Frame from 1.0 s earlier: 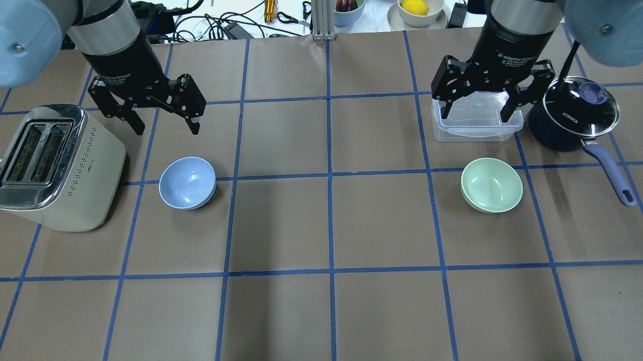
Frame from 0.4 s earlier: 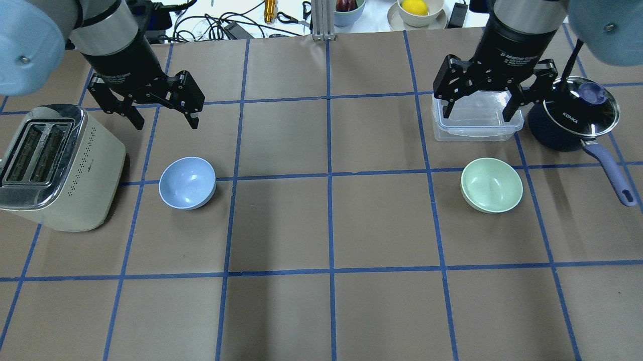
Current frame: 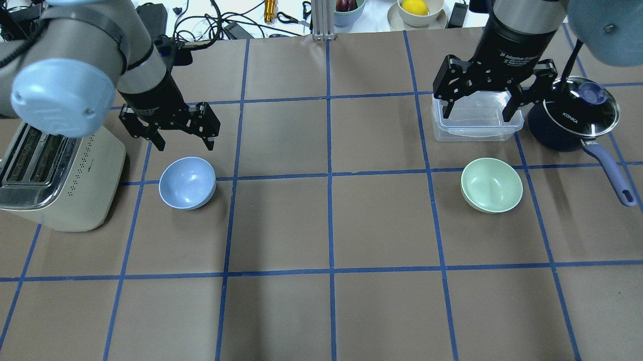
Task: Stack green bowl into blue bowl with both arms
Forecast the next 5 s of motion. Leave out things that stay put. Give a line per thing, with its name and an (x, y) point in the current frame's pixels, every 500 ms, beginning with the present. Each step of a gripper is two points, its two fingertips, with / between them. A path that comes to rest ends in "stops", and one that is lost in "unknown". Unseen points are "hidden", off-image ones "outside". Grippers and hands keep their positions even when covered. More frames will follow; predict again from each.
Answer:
blue bowl: (187, 183) (187, 183) (187, 183) (189, 181) (215, 163) (270, 161) (318, 160) (325, 160) (331, 158) stops
green bowl: (491, 186) (491, 186) (491, 186) (491, 186) (491, 186) (496, 174) (499, 159) (485, 131) (437, 113) (377, 121) (338, 137)
robot's left gripper: (165, 148)/(210, 147) (188, 179)/(227, 178) (199, 193)/(234, 192) (204, 189)/(224, 190) (239, 162)/(241, 162) (311, 146)/(313, 146) (344, 154)/(346, 154) (334, 140)/(347, 137) (236, 111)/(276, 111) (163, 104)/(209, 106) (146, 104)/(196, 105)
robot's right gripper: (447, 115)/(502, 119) (460, 112)/(514, 115) (511, 118)/(558, 124) (511, 160)/(550, 166) (501, 186)/(529, 190) (513, 188)/(515, 188) (525, 166)/(526, 166) (513, 137)/(514, 137) (458, 120)/(460, 120) (381, 133)/(382, 134) (356, 152)/(357, 152)

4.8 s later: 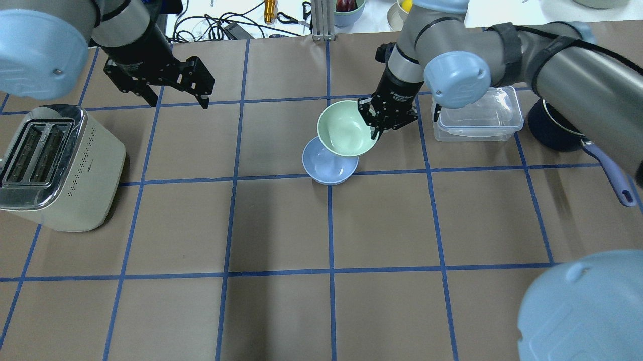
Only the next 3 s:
green bowl: (348, 128) (328, 147) (329, 150) stops
robot's right gripper: (360, 146)/(362, 146) (352, 152)/(357, 153) (355, 127)/(384, 132) (405, 102)/(451, 108) (427, 109)/(479, 114) (444, 115)/(499, 118) (444, 114)/(500, 117)

